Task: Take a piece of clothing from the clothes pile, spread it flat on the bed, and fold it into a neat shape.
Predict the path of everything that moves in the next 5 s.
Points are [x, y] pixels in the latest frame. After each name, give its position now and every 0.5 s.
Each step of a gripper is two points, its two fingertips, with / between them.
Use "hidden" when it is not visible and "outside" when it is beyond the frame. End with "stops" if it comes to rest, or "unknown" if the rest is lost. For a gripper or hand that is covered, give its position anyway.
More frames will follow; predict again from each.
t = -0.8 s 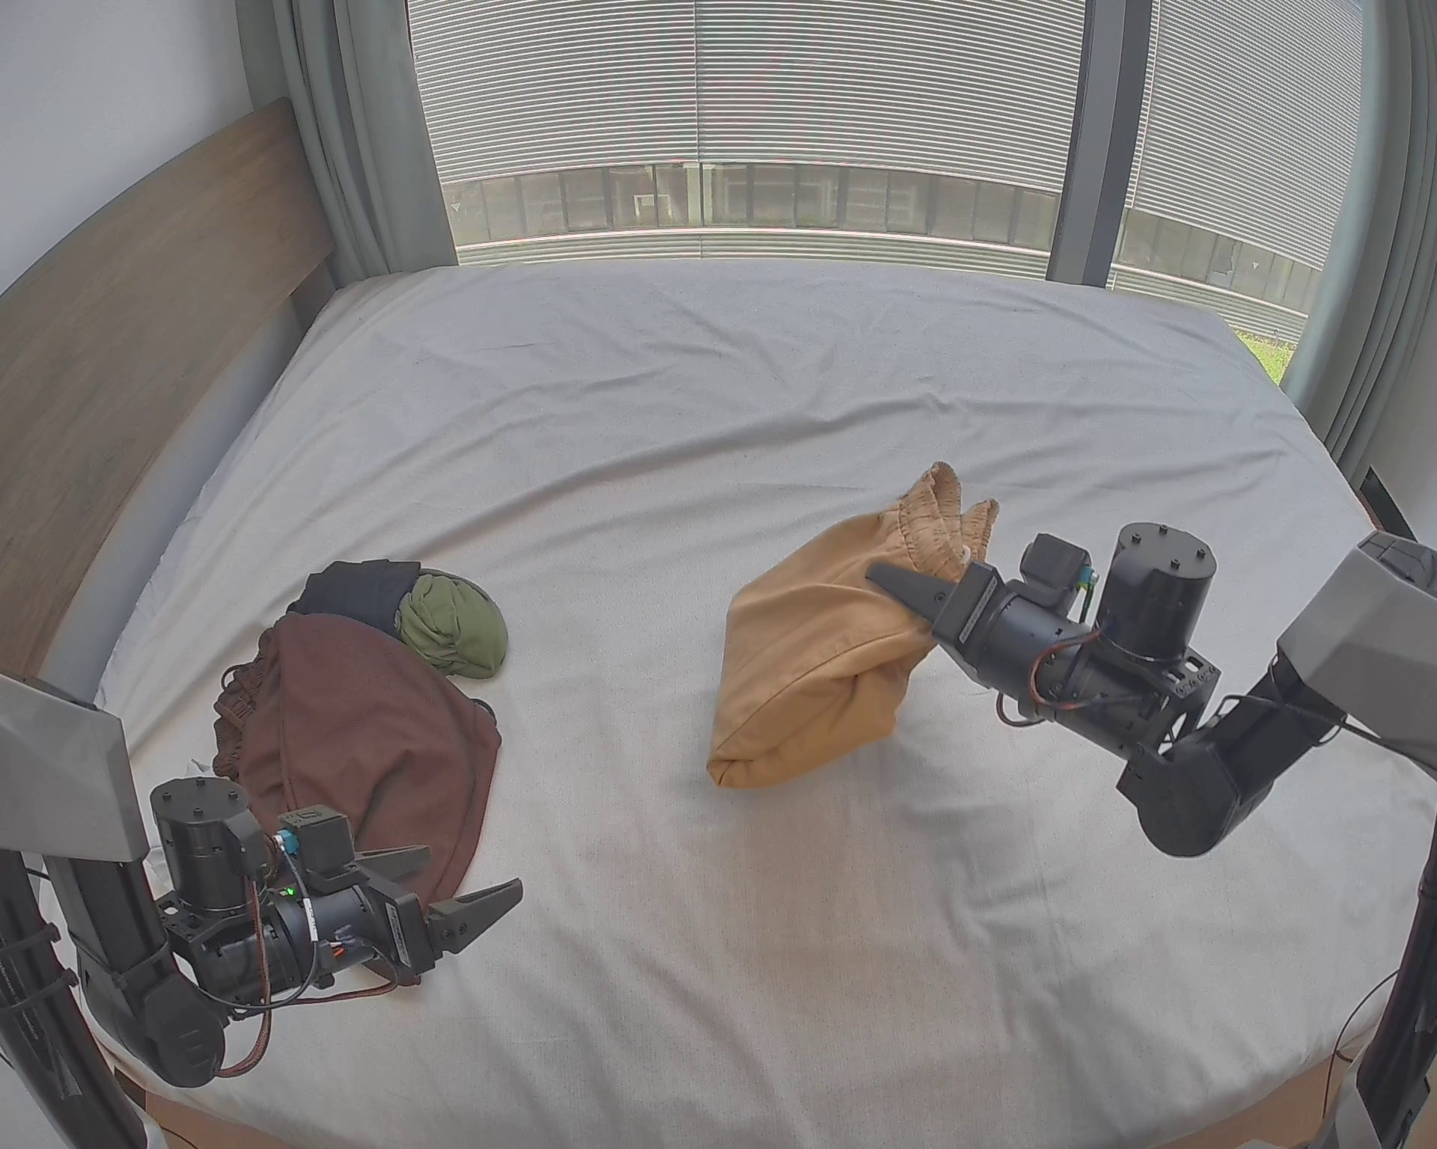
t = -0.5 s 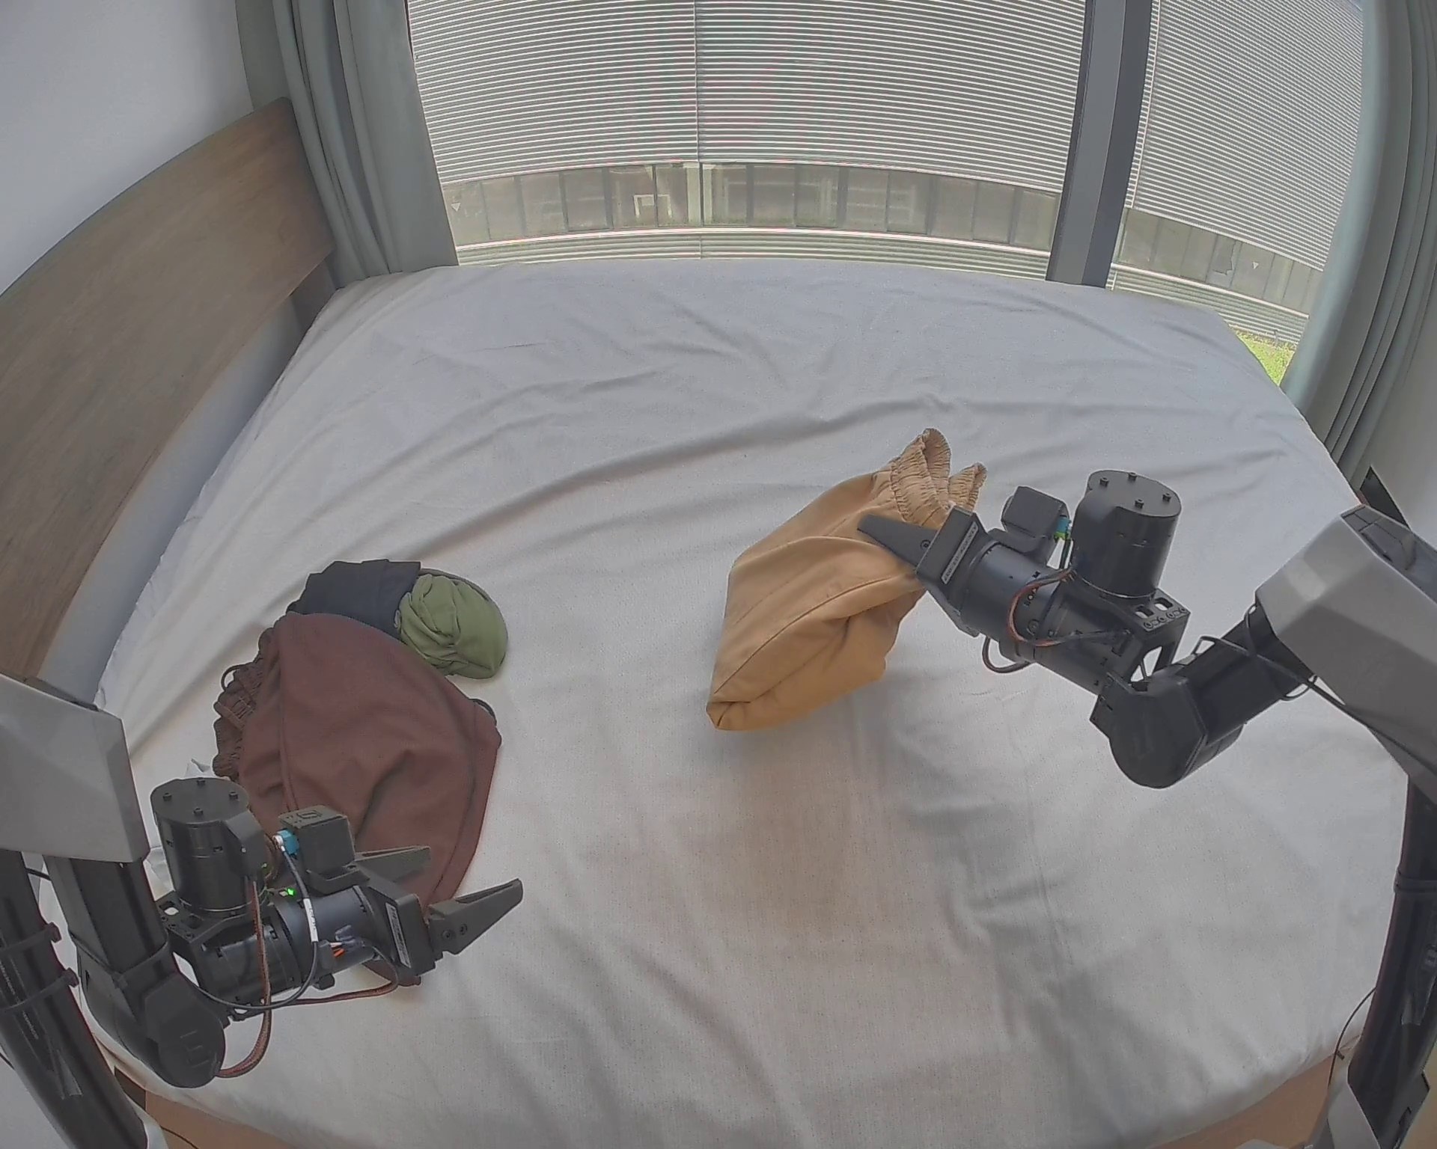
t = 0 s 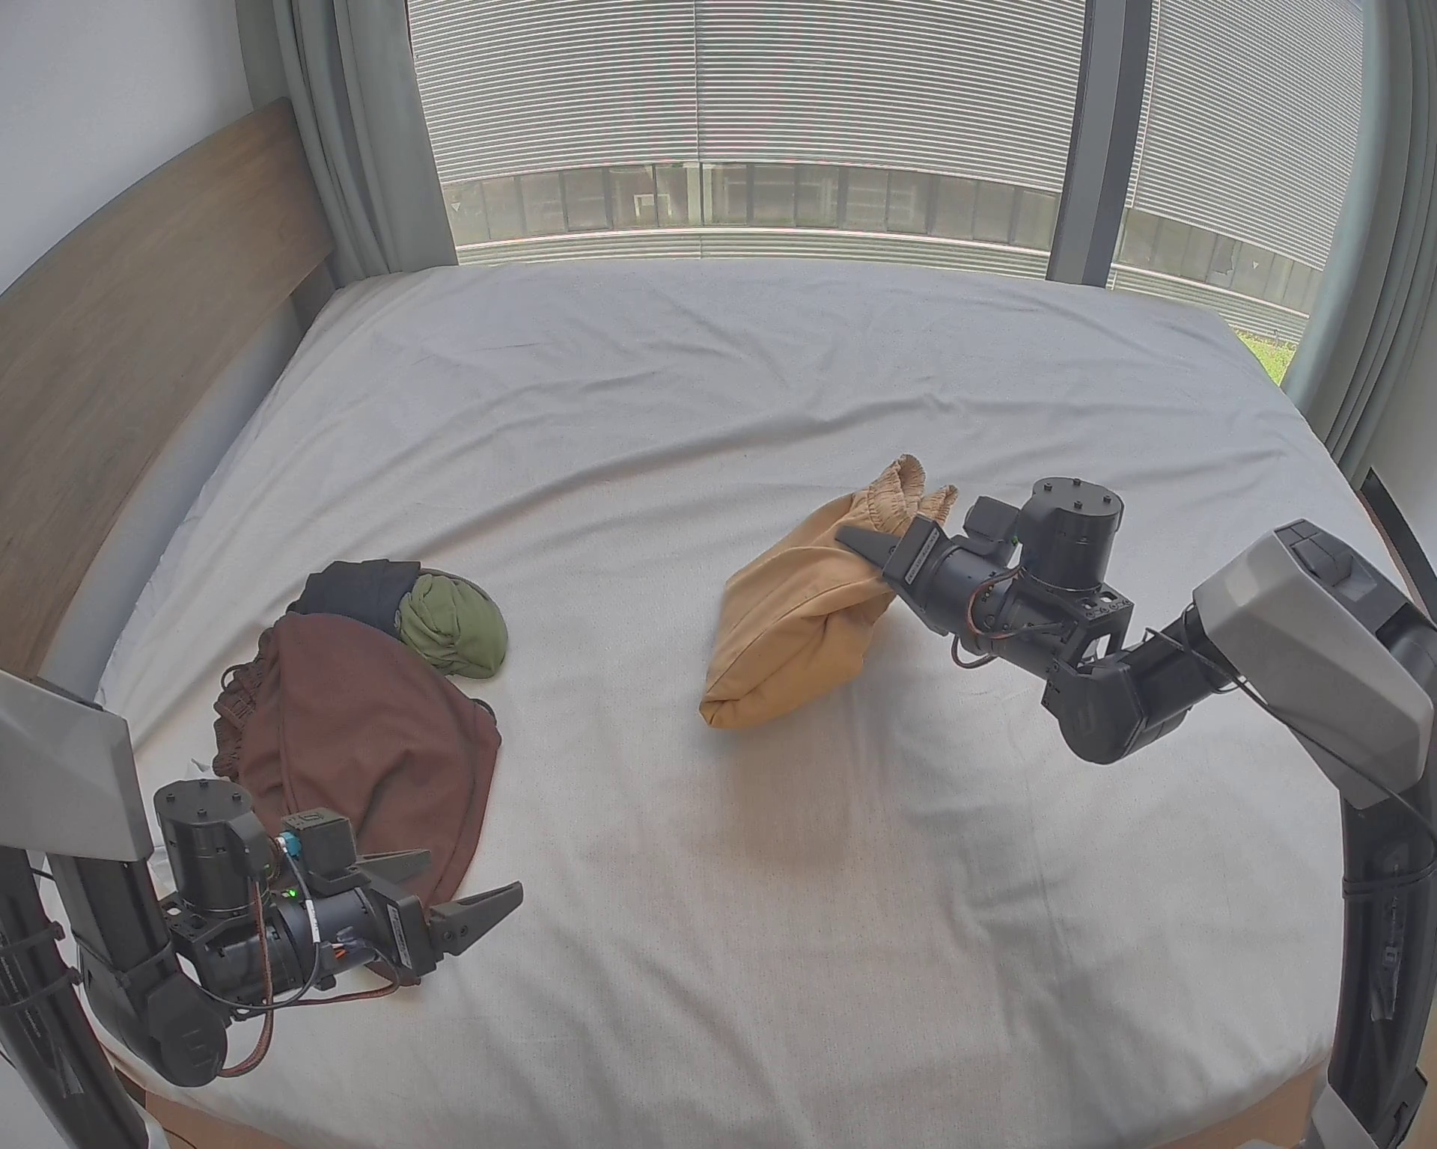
tan shorts: [811, 597] [793, 534] [785, 598] [793, 632] [804, 639] stops
robot's left gripper: [430, 853]/[517, 889] [431, 859]/[518, 894] [431, 865]/[518, 901] [431, 870]/[518, 905] [431, 867]/[518, 903] [431, 862]/[518, 897] [427, 858]/[513, 892] [425, 856]/[511, 888] [426, 781]/[510, 802] [364, 750]/[445, 805] [230, 823]/[294, 910]
robot's right gripper: [844, 529]/[854, 539] [822, 458]/[832, 469] [809, 515]/[819, 524] [839, 637]/[850, 644] [852, 610]/[904, 649] [938, 513]/[989, 559] [839, 544]/[896, 584] [846, 616]/[904, 649] [880, 540]/[943, 578] [1058, 527]/[1125, 555] [1366, 618]/[1383, 618]

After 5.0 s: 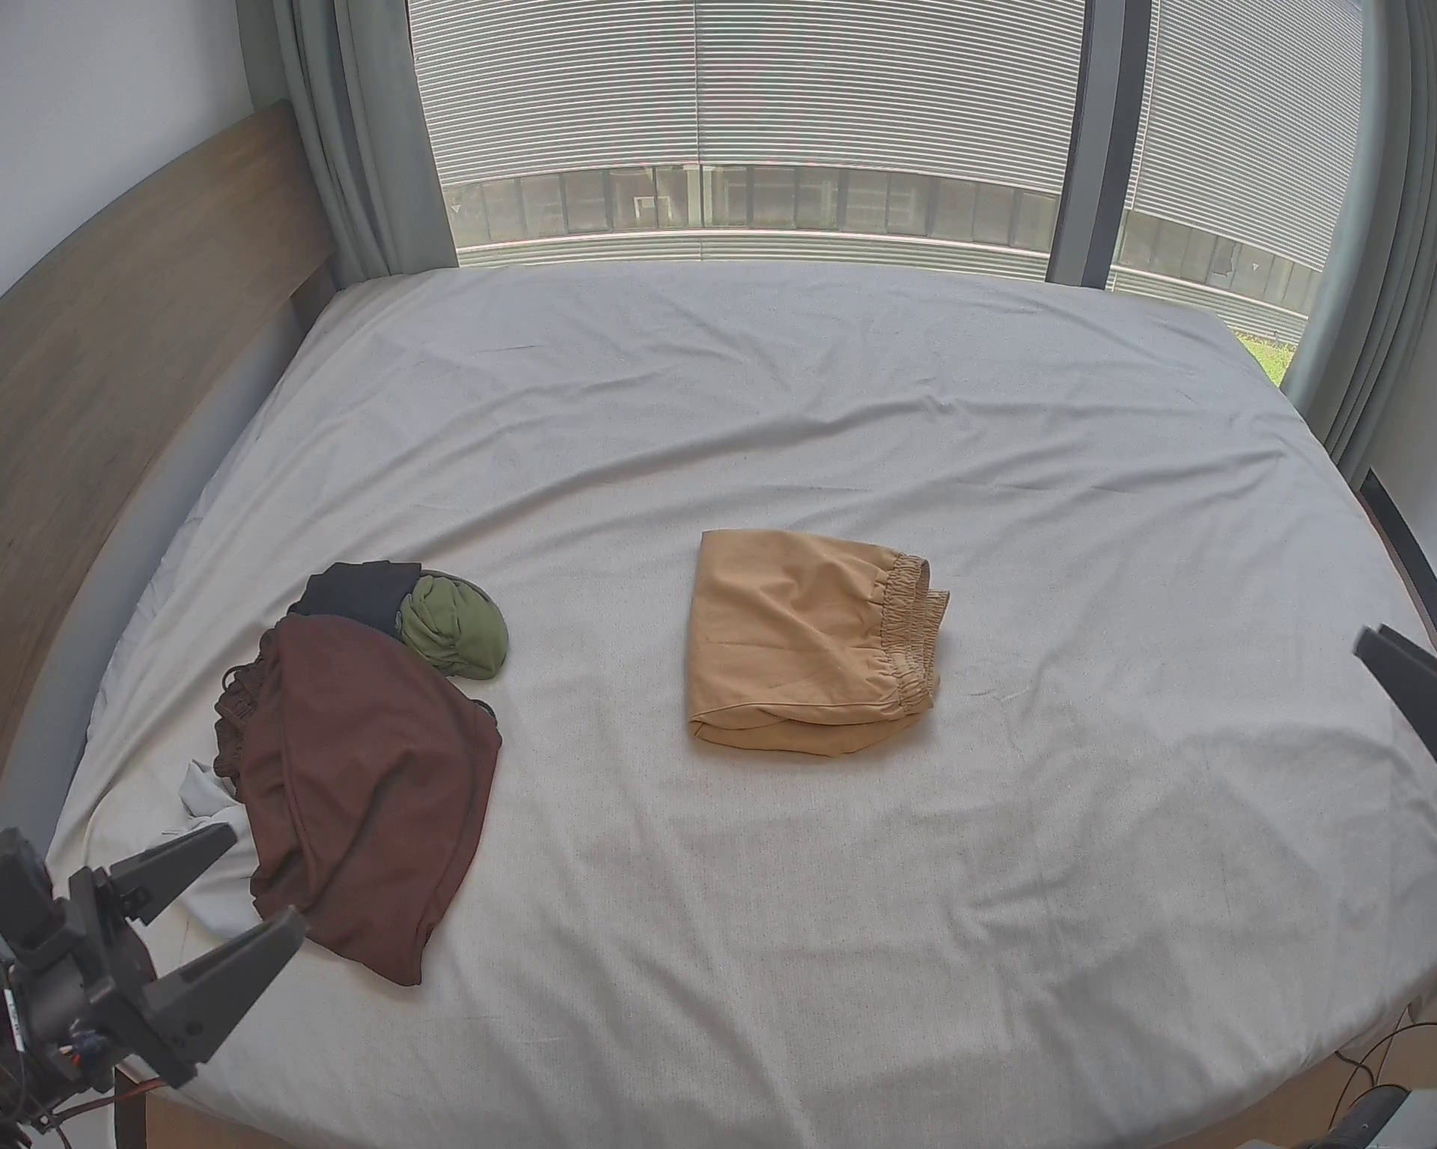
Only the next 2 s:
robot's left gripper: [230, 823]/[294, 910] [103, 914]/[164, 1024] [120, 973]/[209, 1062] [83, 959]/[172, 1029] [60, 960]/[161, 1015]
robot's right gripper: [1366, 618]/[1383, 618] [1389, 924]/[1427, 864] [1369, 945]/[1436, 895] [1376, 938]/outside [1359, 954]/[1433, 904]

